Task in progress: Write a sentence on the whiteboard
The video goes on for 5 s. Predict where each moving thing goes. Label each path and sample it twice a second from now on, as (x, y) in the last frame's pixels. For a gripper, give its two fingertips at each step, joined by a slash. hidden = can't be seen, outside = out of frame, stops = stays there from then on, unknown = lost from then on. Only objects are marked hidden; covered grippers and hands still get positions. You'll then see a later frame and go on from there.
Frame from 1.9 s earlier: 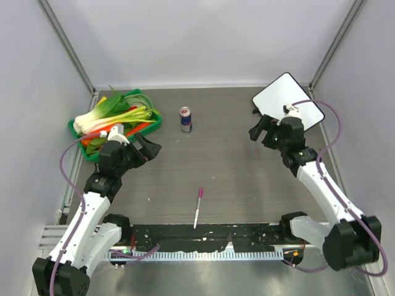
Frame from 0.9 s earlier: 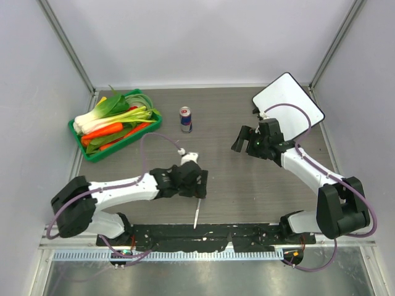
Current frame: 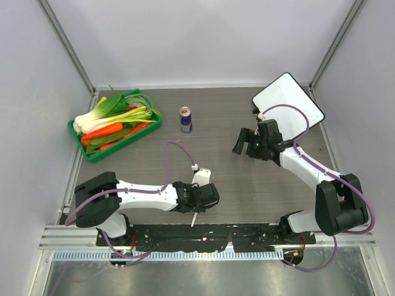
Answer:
white marker with pink cap: (198, 206) (198, 168) (189, 152) (186, 147) (189, 148) (190, 147) (191, 147) (192, 149) (191, 148) (188, 149) (187, 149)
black-framed whiteboard: (288, 108) (288, 108) (288, 108) (288, 108) (288, 108) (288, 108) (286, 106) (279, 101) (274, 106) (257, 116) (237, 135)
robot's left gripper: (198, 203)/(199, 204) (198, 163)/(199, 163) (181, 138)/(182, 138) (185, 145)/(186, 145) (188, 144)/(189, 144) (189, 144)/(190, 144) (191, 145)/(192, 145) (192, 145)/(192, 145) (191, 145)/(191, 145) (187, 145)/(188, 145) (186, 146)/(187, 146)
robot's right gripper: (234, 151)/(252, 155) (236, 150)/(255, 155) (242, 146)/(262, 152) (255, 143)/(271, 151) (258, 139)/(271, 149) (261, 135)/(273, 145) (267, 132)/(273, 138) (270, 134)/(272, 135) (268, 140)/(270, 141) (257, 152)/(260, 153) (245, 171)/(248, 172)

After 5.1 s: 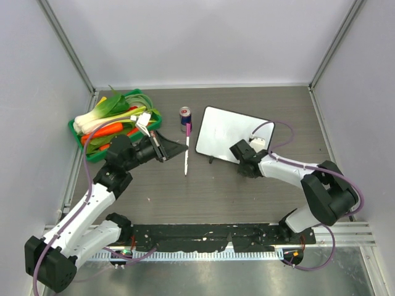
white marker with pink cap: (187, 149) (186, 150) (185, 152) (183, 154) (183, 154) (189, 153) (191, 151) (191, 148) (208, 136) stops
black-framed whiteboard: (235, 137) (213, 152) (208, 157) stops
robot's left gripper: (186, 146)/(187, 146) (185, 146)/(186, 146) (185, 148)/(185, 148) (183, 150)/(183, 150) (182, 149)/(183, 150) (189, 149)/(189, 149) (191, 147)/(191, 147) (187, 146)/(193, 147) (189, 146)/(195, 148) (199, 152)/(204, 153) (201, 152)/(201, 152)
robot's right gripper: (244, 173)/(247, 173) (231, 185)/(234, 185) (228, 189)/(235, 188) (218, 193)/(238, 188) (206, 161)/(222, 158) (192, 157)/(195, 153) (186, 159)/(187, 157) (186, 155)/(186, 155) (203, 140)/(204, 141) stops

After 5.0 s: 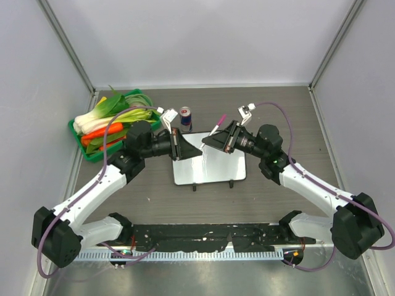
white marker with pink cap: (210, 135) (210, 136) (212, 137) (213, 138) (212, 139) (214, 140) (224, 147) (239, 159) (247, 171) (253, 176) (258, 182)
robot's left gripper: (201, 152)/(201, 152) (199, 154)/(199, 154) (200, 156)/(200, 156) (199, 156)/(199, 157) (199, 157)/(199, 157) (198, 156)/(200, 159) (183, 159)/(195, 162) (170, 184)/(185, 179) (167, 187)/(182, 183) (166, 190)/(182, 187) (165, 189)/(180, 186)
robot's right gripper: (203, 140)/(204, 141) (203, 135)/(209, 136) (201, 140)/(202, 140) (201, 146)/(202, 146) (201, 147)/(201, 147) (201, 147)/(202, 147) (212, 151)/(214, 151) (232, 167)/(234, 167) (237, 177)/(239, 176) (242, 181)/(244, 180) (247, 185)/(249, 185)

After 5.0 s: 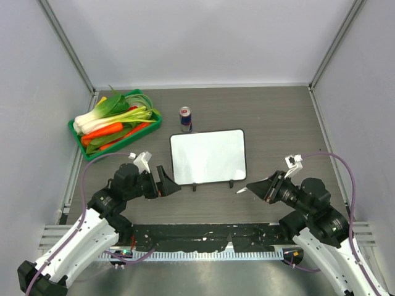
white marker with pink cap: (259, 183) (244, 171) (227, 152) (222, 148) (222, 147) (221, 146) (221, 146) (221, 145) (222, 144) (225, 147) (225, 147)
robot's left gripper: (165, 189)/(180, 186) (163, 186)/(181, 181) (161, 169)/(177, 162) (174, 158)/(184, 153) (180, 156)/(186, 155) (180, 161)/(185, 160) (182, 165)/(183, 165) stops
robot's right gripper: (247, 185)/(249, 185) (233, 176)/(235, 176) (216, 157)/(217, 156) (211, 151)/(213, 151) (211, 151)/(212, 151) (209, 150)/(211, 149) (209, 149)/(211, 149) (210, 149)/(211, 149) (211, 148)/(213, 148) (214, 151)/(216, 151) (214, 152)/(216, 152)

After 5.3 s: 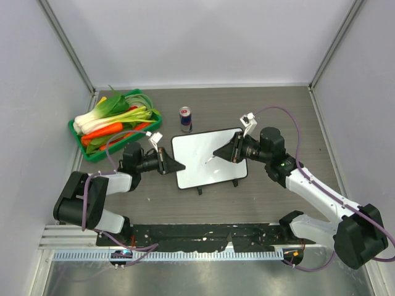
white marker with pink cap: (225, 147) (225, 147) (226, 148) (226, 147) (213, 153) (210, 149) (205, 141) (200, 133) (197, 131) stops
robot's right gripper: (214, 153)/(216, 152) (214, 152)/(216, 152) (215, 153)/(216, 152) (216, 152)/(217, 152) (202, 158)/(204, 158) (200, 155)/(202, 154) (196, 142)/(198, 141) (189, 138)/(191, 137) (186, 136)/(188, 136) stops

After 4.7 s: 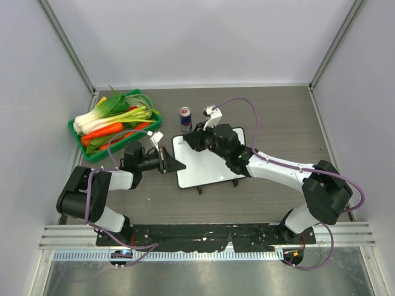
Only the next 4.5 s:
white marker with pink cap: (196, 132) (198, 131) (200, 129) (201, 129) (200, 130) (199, 132) (200, 136) (201, 137) (203, 134) (204, 134)
robot's right gripper: (185, 136)/(188, 135) (188, 134)/(190, 134) (190, 133)/(192, 132) (190, 134)/(193, 133) (189, 135)/(191, 134) (189, 136)/(192, 136) (190, 143)/(193, 142) (191, 143)/(193, 143) (193, 139)/(196, 139) (194, 139)/(196, 138)

